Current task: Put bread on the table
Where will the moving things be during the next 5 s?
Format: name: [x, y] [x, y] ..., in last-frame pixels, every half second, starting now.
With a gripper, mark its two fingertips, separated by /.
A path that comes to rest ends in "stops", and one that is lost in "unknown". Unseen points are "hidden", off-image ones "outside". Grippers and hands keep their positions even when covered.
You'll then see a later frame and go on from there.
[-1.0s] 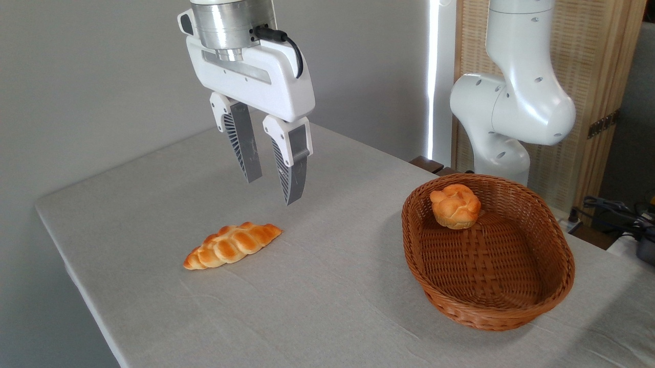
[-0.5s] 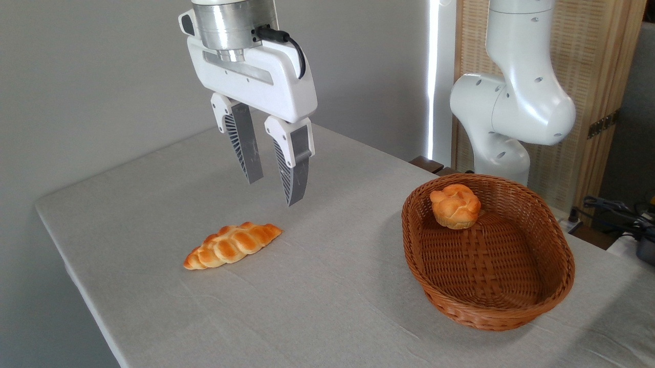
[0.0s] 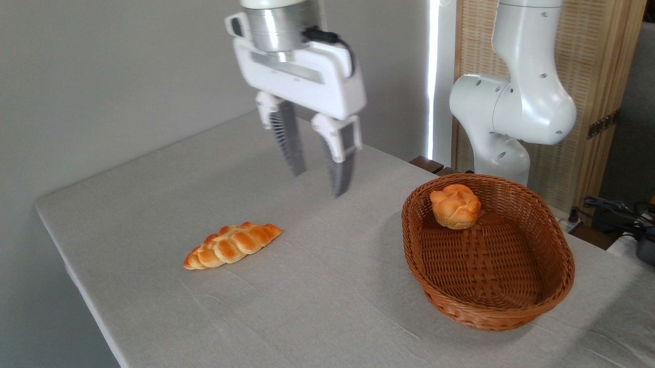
round knotted bread bun: [455, 206] [455, 206] [455, 206] [455, 206] [456, 207] [458, 209] [458, 210] [442, 212] [364, 220] [330, 244] [306, 272]
robot gripper: [300, 174]/[341, 195] [373, 179]/[413, 197] [411, 187]/[451, 202] [421, 191]/[463, 208] [428, 194]/[469, 213] [441, 202]/[479, 217] [444, 203]/[472, 215] [432, 204]/[451, 215] [358, 209]/[374, 219] [312, 194]/[332, 209] [273, 176]/[299, 196]

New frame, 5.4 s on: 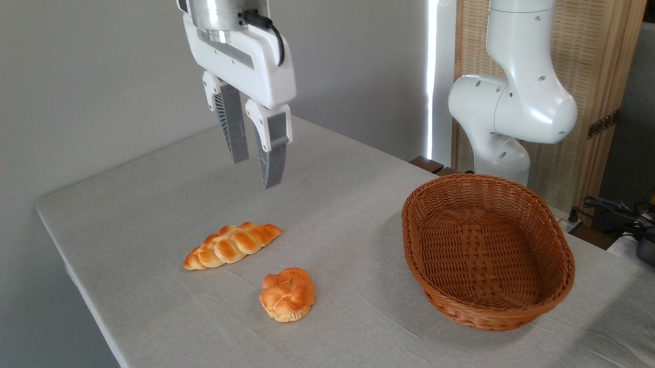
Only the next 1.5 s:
robot gripper: [242, 160]/[273, 186] [242, 168]/[275, 193] [243, 177]/[277, 203] [243, 184]/[280, 208]

